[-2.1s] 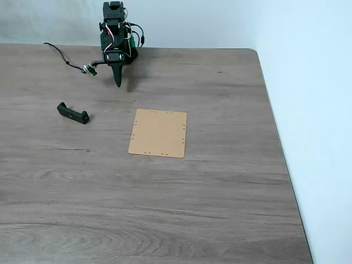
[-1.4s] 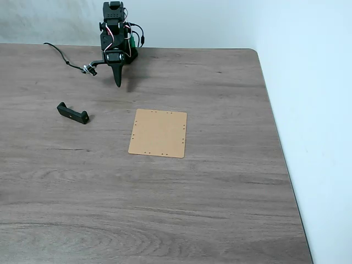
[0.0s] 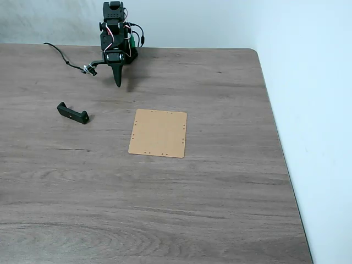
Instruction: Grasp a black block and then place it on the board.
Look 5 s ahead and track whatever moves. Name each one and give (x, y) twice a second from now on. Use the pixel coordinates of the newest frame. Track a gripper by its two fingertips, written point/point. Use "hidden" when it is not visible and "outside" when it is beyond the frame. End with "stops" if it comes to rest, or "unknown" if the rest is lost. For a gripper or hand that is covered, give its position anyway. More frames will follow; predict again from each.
gripper: (119, 88)/(119, 88) (119, 88)/(119, 88) (119, 88)/(119, 88) (119, 88)/(119, 88) (113, 87)/(113, 87) (95, 87)/(102, 90) (70, 88)/(82, 91) (65, 99)/(77, 98) (59, 110)/(72, 108) (59, 115)/(72, 112) (60, 117)/(72, 114)

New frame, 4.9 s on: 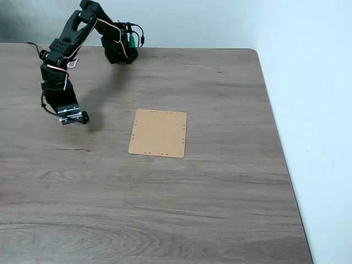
black handle-shaped block: (73, 113) (71, 115) (74, 114) (99, 111) (137, 117) (155, 121) (157, 125) (159, 128) stops
gripper: (60, 116)/(72, 114) (59, 118)/(59, 118) (64, 116)/(64, 116) (108, 110)/(108, 110) (144, 116)/(144, 116) (156, 122)/(156, 122) (156, 125)/(156, 125) (154, 128)/(164, 129) (152, 124)/(162, 123) (128, 103)/(128, 103) (119, 87)/(119, 87)

